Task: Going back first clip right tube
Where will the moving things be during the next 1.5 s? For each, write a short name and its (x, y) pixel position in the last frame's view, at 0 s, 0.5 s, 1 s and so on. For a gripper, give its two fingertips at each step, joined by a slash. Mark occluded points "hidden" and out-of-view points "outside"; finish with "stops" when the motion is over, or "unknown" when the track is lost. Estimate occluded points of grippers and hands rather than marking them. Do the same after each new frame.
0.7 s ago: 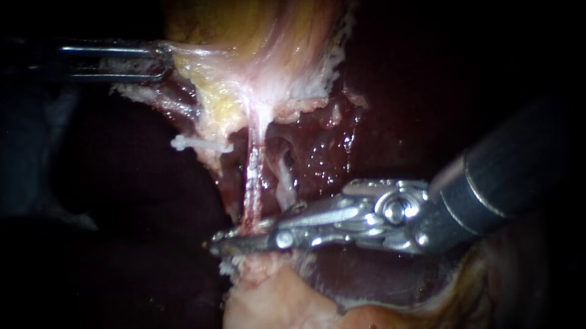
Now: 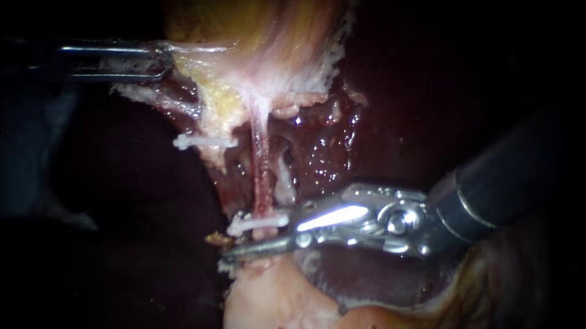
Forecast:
left gripper: (174, 51)/(172, 72) (174, 51)/(172, 72) (174, 51)/(172, 72) (191, 62)/(188, 85)
right gripper: (223, 253)/(221, 262) (287, 189)/(279, 239) (354, 156)/(352, 213) (372, 150)/(370, 208)

